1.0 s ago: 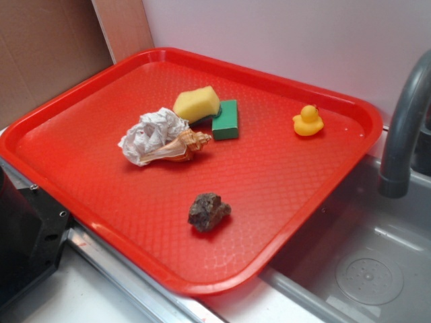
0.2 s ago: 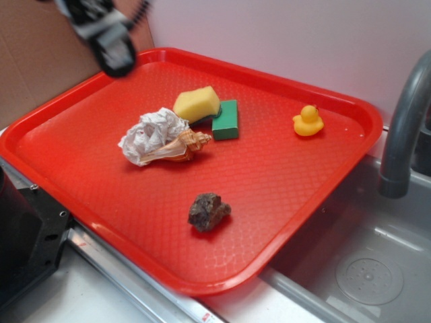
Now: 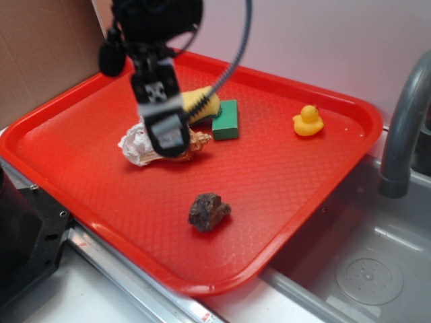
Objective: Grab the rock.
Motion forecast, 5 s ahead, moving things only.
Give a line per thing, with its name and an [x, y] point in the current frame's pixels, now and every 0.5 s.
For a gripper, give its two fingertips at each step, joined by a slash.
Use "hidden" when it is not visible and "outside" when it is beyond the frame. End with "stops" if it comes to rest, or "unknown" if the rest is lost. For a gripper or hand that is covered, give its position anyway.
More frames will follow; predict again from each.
dark brown rock: [208, 212] [209, 212] [211, 211] [203, 235] [172, 241] [155, 225] [155, 225] [155, 225] [155, 225] hidden [154, 224]
robot's right gripper: [179, 121]/[185, 153] [201, 198]/[166, 243] [228, 199]/[193, 242] [220, 236]/[186, 282] [172, 246]/[154, 282] [132, 112]/[133, 122] [103, 80]/[112, 93] [104, 176]/[144, 195] [134, 216]/[176, 239] [135, 250]/[172, 277] [121, 232]/[137, 247]

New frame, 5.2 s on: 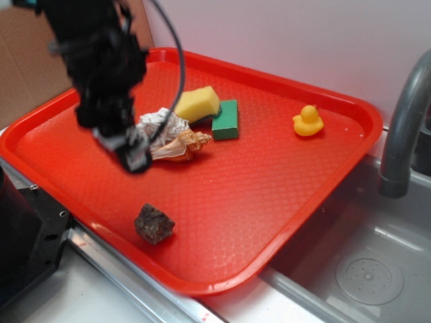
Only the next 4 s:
dark brown rock: [154, 224] [154, 224] [154, 224] [154, 224] [154, 224] [157, 226] [152, 222] [121, 133] [97, 48]
robot's right gripper: [136, 178]/[147, 187] [164, 124]/[183, 142] [162, 122]/[187, 146] [153, 186]/[194, 212] [146, 207]/[182, 235] [154, 225]/[187, 256] [164, 235]/[188, 262] [158, 128]/[164, 150] [81, 36]/[98, 48]

